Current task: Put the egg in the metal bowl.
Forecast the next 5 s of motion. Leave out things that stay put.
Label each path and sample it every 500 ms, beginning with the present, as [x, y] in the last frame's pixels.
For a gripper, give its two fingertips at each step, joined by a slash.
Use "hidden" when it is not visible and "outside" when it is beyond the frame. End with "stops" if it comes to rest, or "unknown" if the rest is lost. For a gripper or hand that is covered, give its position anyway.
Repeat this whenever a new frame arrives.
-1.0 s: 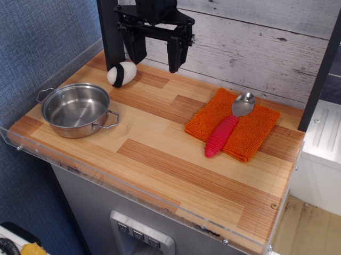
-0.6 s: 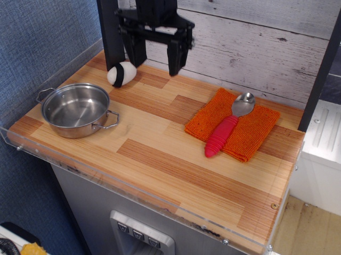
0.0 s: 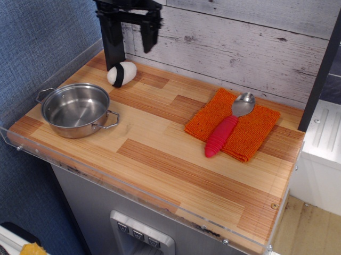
white egg with black band: [122, 74] [122, 74] [122, 74] [120, 73] [118, 73] [114, 47] [95, 46] [78, 78] [68, 111] stops
black robot gripper: [115, 45]/[147, 52] [101, 53]/[131, 61] [99, 63]/[128, 72] [96, 78]/[125, 85] [100, 86]/[117, 90] [98, 63]/[114, 66] [76, 66]/[93, 70] [57, 89]/[80, 92] [44, 103]/[74, 104] [58, 83]/[90, 89] [86, 64]/[120, 72]

